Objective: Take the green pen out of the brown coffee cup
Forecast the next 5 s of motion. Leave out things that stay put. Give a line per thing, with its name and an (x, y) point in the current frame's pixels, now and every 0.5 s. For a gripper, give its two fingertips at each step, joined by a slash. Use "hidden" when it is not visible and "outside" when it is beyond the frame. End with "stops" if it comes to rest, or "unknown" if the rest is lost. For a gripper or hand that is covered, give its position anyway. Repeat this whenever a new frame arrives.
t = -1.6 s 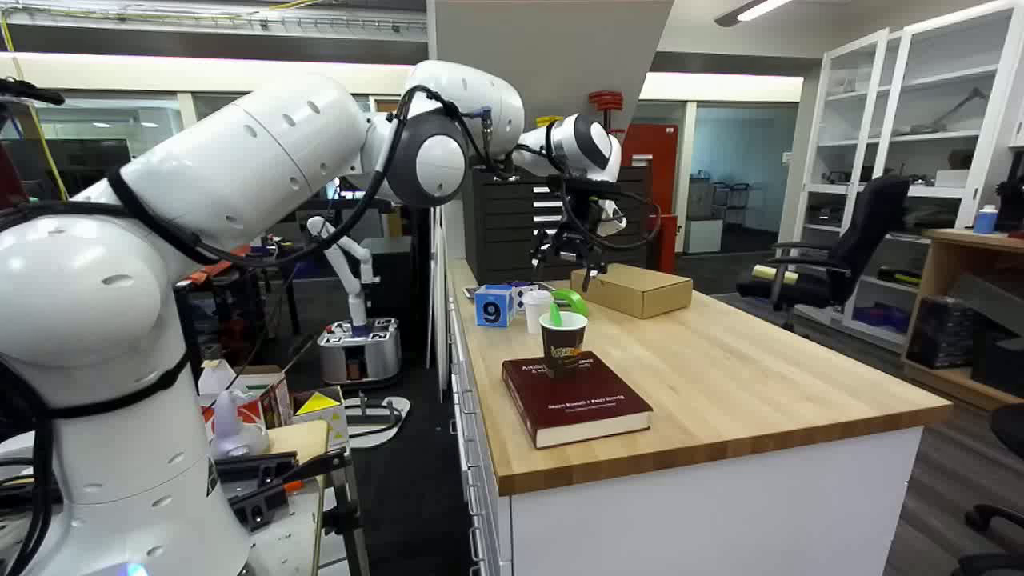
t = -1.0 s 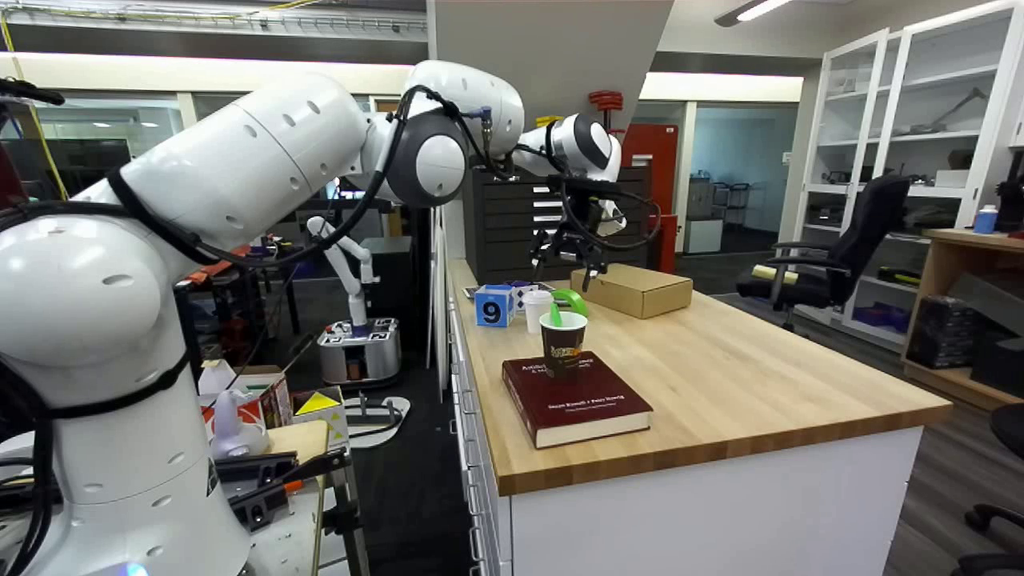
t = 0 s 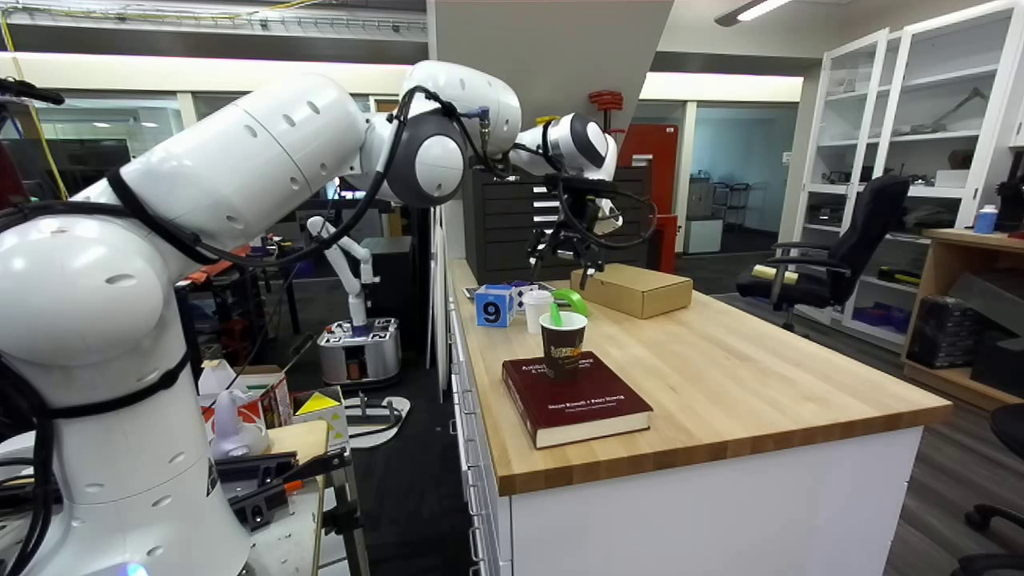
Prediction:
gripper: (580, 288)/(535, 280) (575, 285)/(534, 279) (576, 286)/(543, 281) (583, 286)/(555, 282) (577, 287)/(555, 283) (569, 292)/(549, 287) (569, 292)/(550, 287) (577, 274)/(560, 269) (564, 274)/(553, 267) (549, 289)/(544, 281) (550, 306)/(548, 295)

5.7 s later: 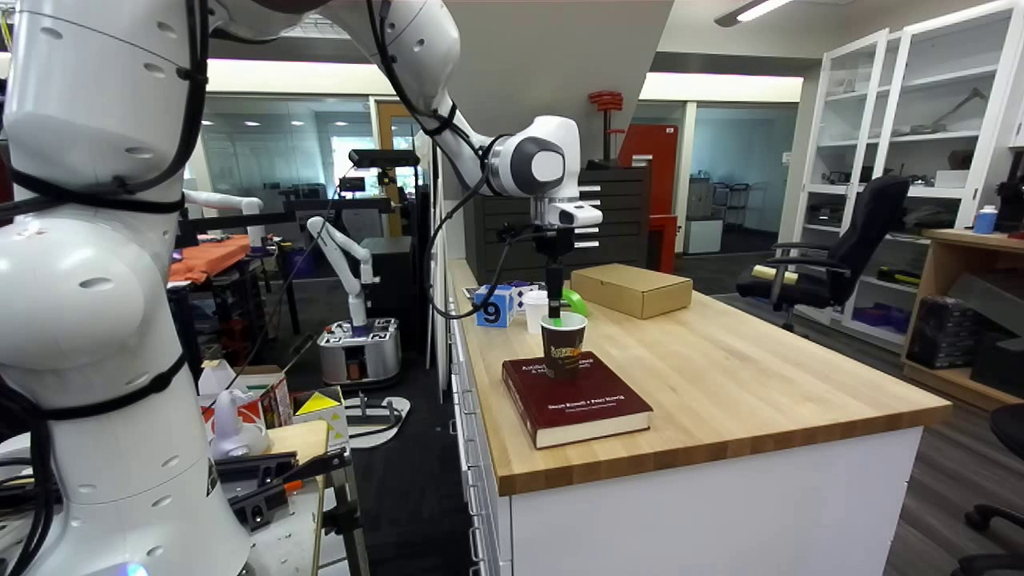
brown paper coffee cup: (563, 344) (562, 344) (555, 344) (548, 343) (546, 342) stops

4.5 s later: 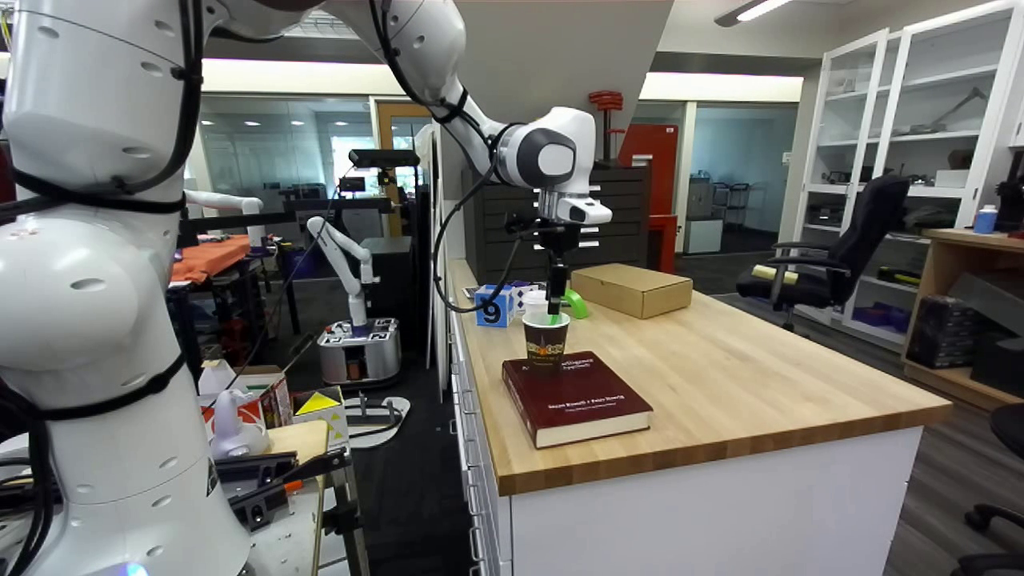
green pen: (547, 334) (542, 333) (537, 330) (533, 327) (528, 310) (532, 289) (538, 275) (541, 306) (543, 337) (548, 356) (551, 366)
brown paper coffee cup: (546, 342) (539, 340) (533, 334) stops
gripper: (554, 313)/(551, 300) (553, 312)/(552, 307) (553, 310)/(552, 308) (550, 303)/(550, 301) (544, 282)/(544, 280) (546, 259)/(546, 258) (556, 243)/(557, 241) (565, 266)/(565, 264) (567, 313)/(567, 311) (571, 341)/(571, 338) (579, 355)/(579, 351)

